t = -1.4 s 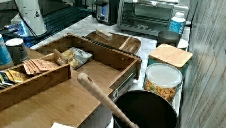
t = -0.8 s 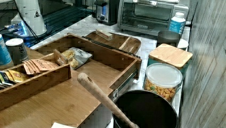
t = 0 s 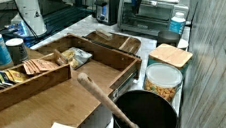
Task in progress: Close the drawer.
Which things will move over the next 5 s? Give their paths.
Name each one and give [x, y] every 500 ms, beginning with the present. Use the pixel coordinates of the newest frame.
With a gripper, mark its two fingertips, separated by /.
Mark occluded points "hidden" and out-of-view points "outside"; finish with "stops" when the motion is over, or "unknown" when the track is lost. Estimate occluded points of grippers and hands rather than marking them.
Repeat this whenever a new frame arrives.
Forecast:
wooden drawer with black handle: [90, 62] [90, 62] [90, 62] [90, 62] [90, 62] [78, 72] [66, 82] [56, 90] [55, 91] [54, 92] [53, 93]
black robot gripper: [136, 15]/[134, 14] [134, 27]/[132, 26] [132, 39]/[130, 38] [125, 46]/[124, 45] [117, 51]/[115, 49] [107, 59]/[105, 57] [96, 67]/[94, 65] [88, 73]/[86, 72] [87, 74]/[84, 73] [86, 75]/[83, 74] [85, 76]/[82, 75]

